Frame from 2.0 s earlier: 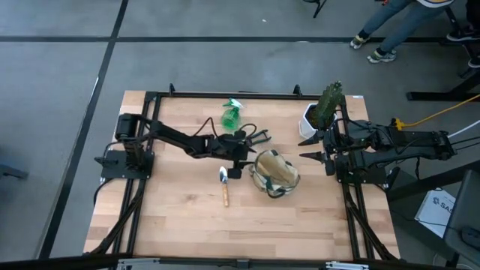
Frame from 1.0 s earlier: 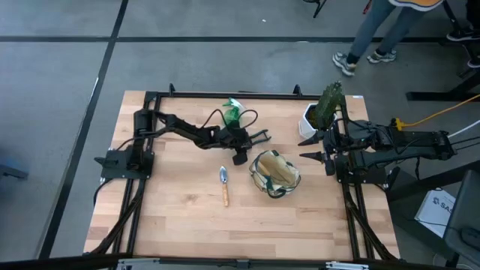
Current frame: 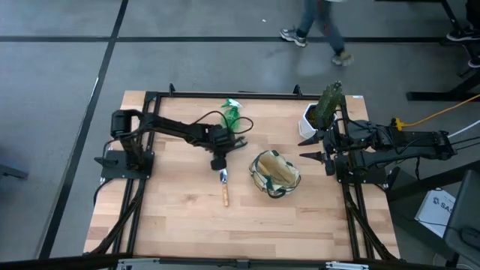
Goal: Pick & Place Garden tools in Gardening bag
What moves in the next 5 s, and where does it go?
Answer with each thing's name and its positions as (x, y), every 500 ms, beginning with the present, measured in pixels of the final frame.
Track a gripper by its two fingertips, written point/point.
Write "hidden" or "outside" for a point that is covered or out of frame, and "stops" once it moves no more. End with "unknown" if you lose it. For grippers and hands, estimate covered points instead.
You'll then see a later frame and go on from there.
dark green pruning shears: (233, 146) (213, 156) (209, 160) (208, 158) (208, 157) (208, 157) (208, 155) (208, 154) (209, 153) (214, 147) (220, 140)
robot's left gripper: (223, 150)/(224, 155) (204, 159)/(204, 164) (205, 160)/(205, 168) (219, 153)/(220, 163) (217, 154)/(219, 162) (221, 155)/(222, 159) (221, 156)/(221, 157) (220, 151)/(221, 156) (220, 153)/(222, 159) (223, 157)/(223, 158) (230, 149)/(230, 149)

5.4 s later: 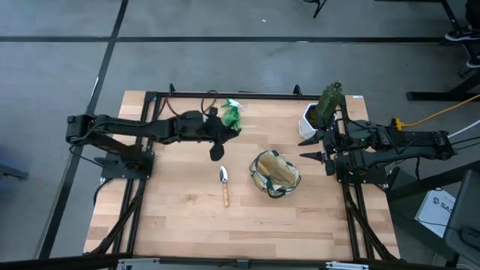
dark green pruning shears: (224, 135) (245, 143) (265, 151) (275, 159) (277, 165) (277, 168) (274, 166) (273, 167) (275, 173) (277, 177) (278, 178)
robot's left gripper: (239, 133)/(239, 134) (251, 140)/(251, 141) (275, 158)/(274, 158) (281, 163)/(281, 163) (285, 179)/(285, 180) (282, 178)/(282, 179) (282, 175)/(282, 176) (281, 172)/(280, 174) (280, 166)/(279, 171) (274, 159)/(272, 168) (244, 168)/(242, 176)

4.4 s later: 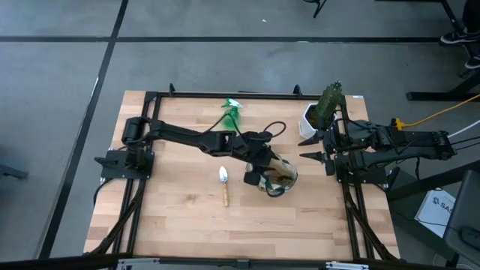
wooden-handled trowel: (224, 186) (224, 186) (224, 186) (224, 186) (224, 186) (224, 186) (224, 186) (224, 186) (227, 178) (233, 161) (243, 168)
robot's left gripper: (278, 160)/(276, 169) (249, 165)/(247, 173) (230, 175)/(229, 181) (227, 188)/(223, 194) (228, 191)/(222, 195) (228, 190)/(223, 194) (228, 192)/(222, 196) (228, 194)/(226, 195) (236, 183)/(234, 185) (242, 169)/(240, 171) (251, 167)/(249, 170)

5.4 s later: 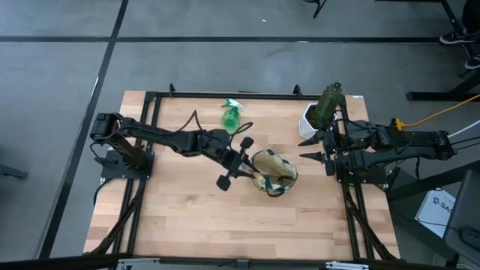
wooden-handled trowel: (250, 174) (257, 192) (260, 191) (264, 188) (267, 184) (270, 176) (271, 174) (271, 173) (268, 174) stops
robot's left gripper: (259, 175)/(257, 178) (267, 197)/(265, 200) (275, 201)/(273, 204) (276, 198)/(274, 201) (277, 187)/(275, 190) (279, 176)/(277, 180) (279, 170)/(278, 173) (278, 173)/(276, 176) (275, 178)/(273, 181) (273, 179)/(271, 182) (270, 181)/(267, 184)

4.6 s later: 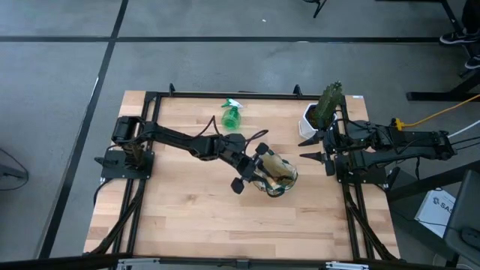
green spray bottle: (231, 115) (231, 115) (231, 115) (231, 115) (231, 115) (230, 115) (227, 116) (221, 118) (210, 121) stops
robot's left gripper: (273, 179)/(271, 182) (270, 180)/(267, 183) (270, 180)/(268, 182) (274, 167)/(273, 171) (274, 164)/(272, 171) (252, 131)/(251, 141) (238, 97)/(241, 104) (237, 113)/(239, 120) (224, 124)/(224, 130) (218, 121)/(218, 127) (215, 118)/(215, 128)

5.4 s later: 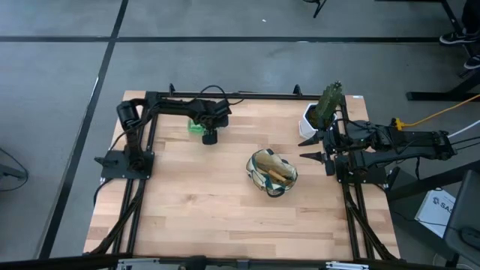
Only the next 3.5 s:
green spray bottle: (205, 123) (207, 124) (208, 125) (220, 129) (223, 136) (222, 139) (223, 140) (227, 152)
robot's left gripper: (213, 123)/(213, 133) (212, 129)/(212, 133) (220, 125)/(220, 130) (238, 120)/(239, 126) (236, 136)/(235, 143) (232, 137)/(231, 144) (234, 139)/(233, 146) (236, 150)/(235, 157)

